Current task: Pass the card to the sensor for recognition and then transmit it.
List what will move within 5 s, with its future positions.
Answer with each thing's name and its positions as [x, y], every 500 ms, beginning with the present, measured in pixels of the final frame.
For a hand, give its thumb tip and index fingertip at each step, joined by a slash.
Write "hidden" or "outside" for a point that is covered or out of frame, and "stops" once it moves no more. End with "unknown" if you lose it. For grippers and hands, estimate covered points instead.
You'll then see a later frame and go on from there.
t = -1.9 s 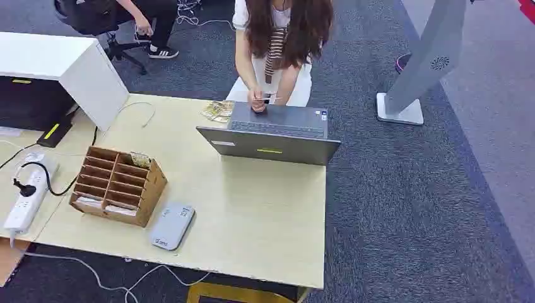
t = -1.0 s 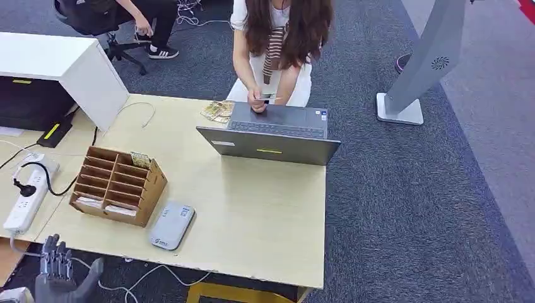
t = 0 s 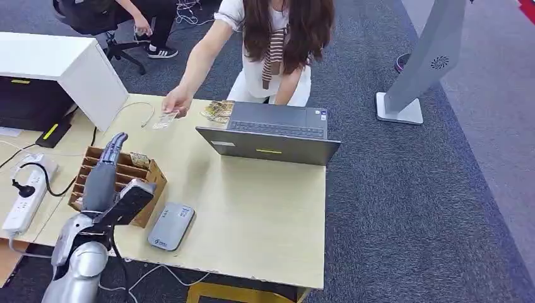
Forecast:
pale printed card: [165, 121] [147, 141] [138, 138] [135, 132] [138, 145] [146, 171] [154, 197] [155, 209] [158, 217] [163, 218] [168, 218]
yellow printed card: [216, 111] [216, 111] [216, 111] [216, 111] [211, 114] [203, 120] [195, 125] stops
left robot hand: [144, 184]/[125, 135] [148, 155]/[134, 98] [141, 146]/[137, 90] [138, 137]/[136, 111] [141, 149]/[141, 135] [148, 175]/[149, 160] [155, 202]/[156, 185] [156, 213]/[157, 198] [157, 220]/[159, 206] [161, 222]/[163, 208] [165, 221]/[168, 208]
human hand on the right: [168, 112]/[164, 115] [152, 131]/[148, 131] [140, 130]/[142, 133] [136, 124]/[140, 131] [140, 116]/[145, 124] [150, 105]/[155, 114] [160, 95]/[165, 103] [102, 156]/[98, 164] [104, 151]/[98, 159] [160, 89]/[156, 96] outside

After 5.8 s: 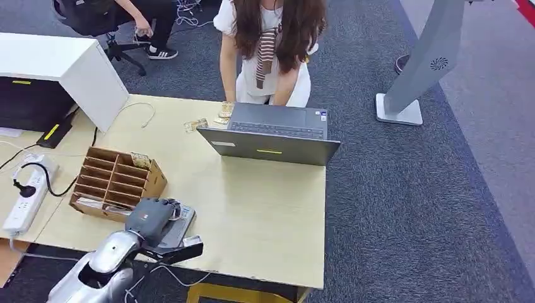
pale printed card: [176, 217] [175, 157] [152, 105] [140, 98] [175, 98] [213, 104] [224, 109] stops
yellow printed card: [195, 125] [195, 125] [195, 125] [195, 125] [195, 125] [195, 125] [194, 124] [193, 118] [201, 107] [214, 105] [223, 110]
left robot hand: [173, 220]/[176, 207] [174, 162]/[177, 148] [149, 110]/[151, 93] [137, 102]/[140, 79] [145, 117]/[148, 73] [159, 171]/[162, 124] [150, 219]/[155, 170] [128, 231]/[133, 181] [111, 235]/[114, 184] [106, 234]/[105, 184] [106, 233]/[104, 183]
human hand on the right: outside [203, 60]/[216, 83] [149, 107]/[149, 138] [138, 95]/[138, 107] [171, 94]/[177, 103] [213, 100]/[210, 109] [202, 115]/[191, 125] [195, 117]/[181, 127] [205, 105]/[197, 114] [219, 103]/[214, 111] [224, 104]/[216, 114]

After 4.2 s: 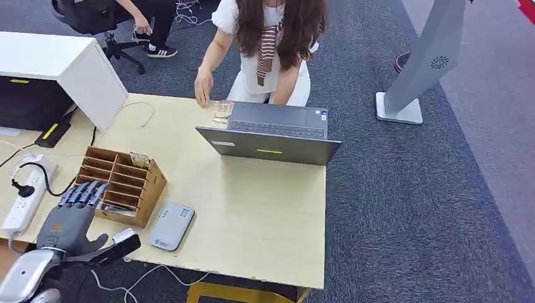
yellow printed card: [206, 101] [220, 108] stops
left robot hand: [106, 236]/[106, 185] [106, 233]/[104, 183] [107, 234]/[106, 183] [102, 231]/[106, 197] [98, 228]/[105, 211] [111, 223]/[108, 179] [124, 218]/[116, 170] [126, 224]/[121, 175] [120, 229]/[113, 181] [113, 229]/[106, 187] [110, 223]/[106, 195]
human hand on the right: [208, 98]/[205, 107] [227, 107]/[221, 114] [215, 98]/[205, 113] stops

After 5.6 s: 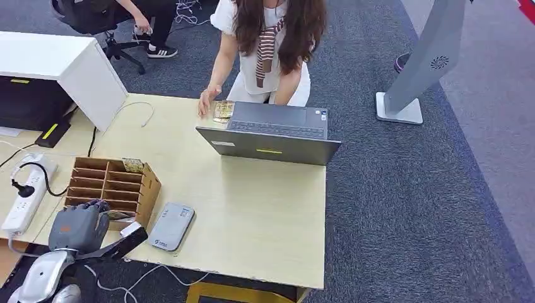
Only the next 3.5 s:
yellow printed card: [115, 215] [113, 208] [115, 193] [120, 137] [121, 116] [126, 111] [220, 104] [222, 108]
left robot hand: [106, 216]/[105, 204] [102, 207]/[102, 196] [103, 191]/[102, 181] [106, 137]/[107, 128] [110, 115]/[110, 105] [121, 121]/[118, 88] [122, 143]/[105, 84] outside
human hand on the right: [215, 97]/[205, 115] [215, 97]/[205, 114] [176, 72]/[173, 104] [137, 94]/[140, 125] [125, 106]/[126, 118] [123, 109]/[122, 116] [211, 105]/[209, 110] [221, 109]/[216, 115]
human hand (background) on the left: [150, 29]/[146, 34] [150, 29]/[146, 34] [160, 9]/[157, 17] outside outside outside outside outside

